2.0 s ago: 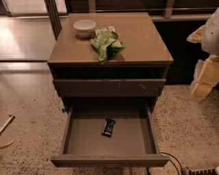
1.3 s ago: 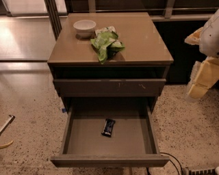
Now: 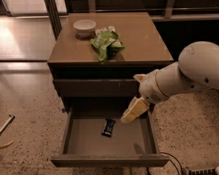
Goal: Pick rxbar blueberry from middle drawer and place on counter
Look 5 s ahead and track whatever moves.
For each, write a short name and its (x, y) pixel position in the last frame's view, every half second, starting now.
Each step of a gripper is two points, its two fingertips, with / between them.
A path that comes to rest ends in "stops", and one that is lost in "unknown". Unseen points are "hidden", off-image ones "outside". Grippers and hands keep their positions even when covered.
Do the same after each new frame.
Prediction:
robot gripper: (134, 77)/(123, 121) (134, 75)/(122, 119) (131, 82)/(120, 123) (128, 93)/(117, 129) (125, 102)/(114, 134) (121, 105)/(112, 135) (115, 107)/(108, 137) (111, 109)/(104, 139) (111, 109)/(104, 138) (112, 108)/(105, 137) (112, 108)/(106, 136)

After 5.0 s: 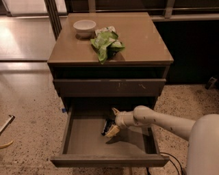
dark blue rxbar: (108, 128) (108, 128) (108, 128) (108, 128) (108, 128) (108, 128) (108, 127) (110, 126) (112, 126) (115, 123) (121, 116)
robot gripper: (112, 108)/(106, 136) (112, 109)/(106, 137) (112, 111)/(106, 139) (112, 113)/(105, 140) (111, 115)/(104, 139) (108, 119)/(104, 136) (107, 120)/(105, 133) (109, 119)/(107, 133) (110, 118)/(109, 133) (113, 115)/(113, 130) (118, 107)/(118, 123)

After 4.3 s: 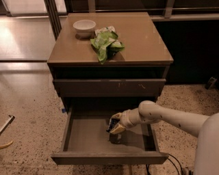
dark blue rxbar: (113, 125) (119, 118) (125, 111) (130, 103) (132, 93) (135, 83) (139, 70) (142, 60) (142, 53) (141, 47) (139, 42)
robot gripper: (111, 118)/(111, 132) (116, 110)/(116, 126) (121, 102)/(122, 119) (125, 94)/(127, 112) (128, 85)/(130, 103) (131, 74)/(132, 93) (135, 60)/(135, 81) (139, 51)/(138, 71) (141, 43)/(138, 62) (141, 38)/(136, 56) (141, 34)/(134, 49)

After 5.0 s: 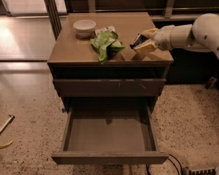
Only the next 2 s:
robot gripper: (141, 34)/(134, 49) (142, 36)/(134, 50) (143, 38)/(135, 51) stops

